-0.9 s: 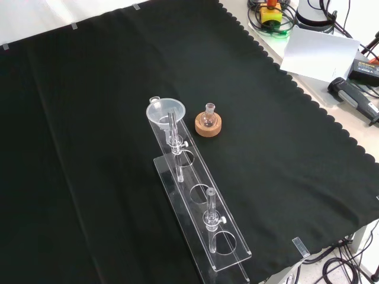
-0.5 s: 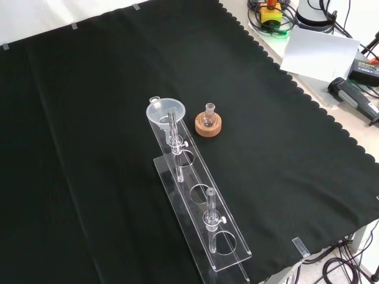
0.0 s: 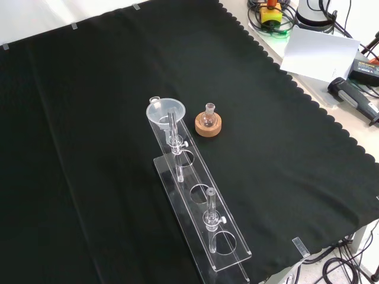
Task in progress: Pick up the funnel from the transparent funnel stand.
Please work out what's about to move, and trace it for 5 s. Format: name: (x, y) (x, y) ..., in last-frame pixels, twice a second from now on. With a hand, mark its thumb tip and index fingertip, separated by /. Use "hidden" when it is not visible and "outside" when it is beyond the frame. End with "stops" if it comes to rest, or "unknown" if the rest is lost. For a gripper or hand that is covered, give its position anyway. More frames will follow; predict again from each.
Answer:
five-fingered robot hand: outside outside outside (196, 45)/(119, 20) (184, 66)/(110, 41) (186, 80)/(111, 60) (197, 96)/(125, 82) (204, 107)/(133, 97) (202, 110)/(133, 101) (198, 115)/(130, 106) (194, 118)/(127, 111)

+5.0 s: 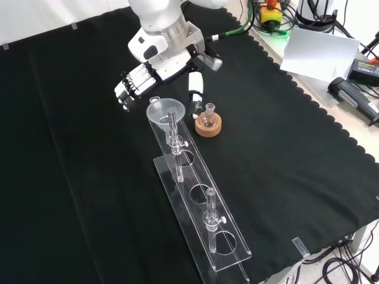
translucent plastic funnel: (166, 115) (166, 115) (166, 115) (166, 115) (166, 115) (166, 115) (165, 115) (164, 115) (163, 113) (162, 106) (160, 89)
five-fingered robot hand: (194, 118)/(127, 111) (191, 120)/(125, 114) (193, 123)/(127, 120) (192, 123)/(126, 119) (191, 125)/(125, 121) (191, 126)/(129, 122) (189, 126)/(134, 122) (187, 125)/(137, 120) (187, 123)/(137, 116) (186, 116)/(136, 108) (185, 98)/(133, 92)

